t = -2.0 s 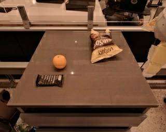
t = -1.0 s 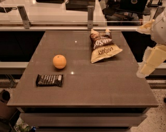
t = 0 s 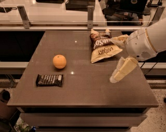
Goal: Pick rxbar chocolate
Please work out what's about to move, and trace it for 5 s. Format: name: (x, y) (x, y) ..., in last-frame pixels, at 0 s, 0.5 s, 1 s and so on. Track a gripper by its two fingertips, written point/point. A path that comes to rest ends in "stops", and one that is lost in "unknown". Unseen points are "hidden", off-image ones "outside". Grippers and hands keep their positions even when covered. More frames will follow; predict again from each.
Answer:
robot gripper: (112, 80)/(111, 40) (100, 82)/(100, 44) (92, 81)/(93, 46) (85, 82)/(87, 47) (81, 83)/(84, 48) (80, 85)/(84, 51) (76, 88)/(80, 54) (71, 91)/(76, 57) (66, 94)/(71, 60) (61, 96)/(66, 63) (57, 97)/(63, 68)

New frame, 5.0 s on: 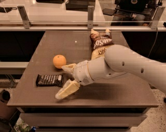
black rxbar chocolate bar: (50, 80) (50, 81) (50, 81) (50, 81) (50, 81) (50, 81) (50, 81) (49, 81) (49, 80) (50, 80) (53, 75)
orange: (60, 62) (60, 62) (60, 62) (60, 62) (59, 61) (57, 59) (54, 57) (49, 56) (47, 56) (53, 57) (50, 56)
robot gripper: (57, 97)/(63, 68) (56, 87)/(59, 75) (56, 83)/(57, 79) (55, 94)/(59, 71) (54, 99)/(60, 67) (52, 99)/(59, 66) (50, 96)/(56, 67) (49, 92)/(54, 69) (48, 85)/(51, 73) (49, 83)/(52, 73) (52, 79)/(54, 68)

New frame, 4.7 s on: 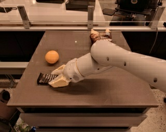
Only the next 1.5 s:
black rxbar chocolate bar: (51, 80) (54, 72) (57, 65) (59, 60)
orange: (52, 57) (49, 56) (49, 56) (51, 57)
robot gripper: (50, 84)/(52, 73) (54, 76)/(56, 65) (57, 69)/(59, 58) (59, 64)/(60, 53)

